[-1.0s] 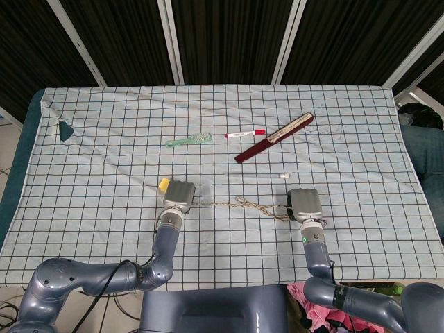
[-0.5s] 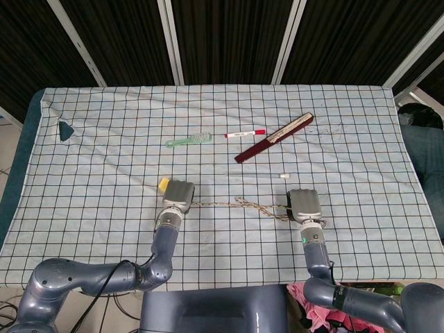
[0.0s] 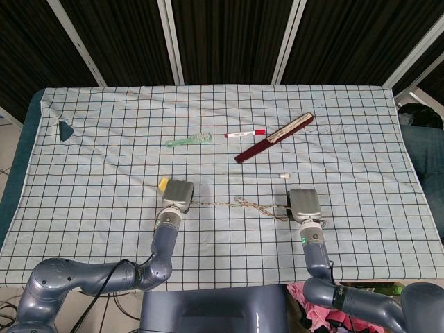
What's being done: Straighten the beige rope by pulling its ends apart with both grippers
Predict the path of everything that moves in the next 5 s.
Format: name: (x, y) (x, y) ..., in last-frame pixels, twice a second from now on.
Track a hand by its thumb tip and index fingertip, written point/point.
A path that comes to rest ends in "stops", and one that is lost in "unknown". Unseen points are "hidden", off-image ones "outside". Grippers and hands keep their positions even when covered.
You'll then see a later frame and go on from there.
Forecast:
beige rope: (250, 206) (250, 205) (253, 197) (251, 186) (250, 184) (246, 191) (246, 188) (246, 191) stops
left robot hand: (189, 205)/(189, 200) (189, 203)/(189, 199) (181, 189)/(182, 185) (156, 174)/(158, 170) (138, 169)/(139, 165) (128, 169)/(129, 164) (125, 169)/(126, 165) (126, 175)/(127, 171) (127, 181)/(129, 172) (131, 181)/(132, 149) (101, 196)/(96, 152)
right robot hand: (290, 209)/(290, 205) (291, 207)/(291, 203) (307, 202)/(308, 197) (331, 198)/(332, 194) (352, 197)/(354, 193) (363, 200)/(365, 196) (366, 202)/(368, 198) (359, 205)/(361, 201) (355, 210)/(357, 200) (365, 205)/(374, 175) (375, 209)/(390, 166)

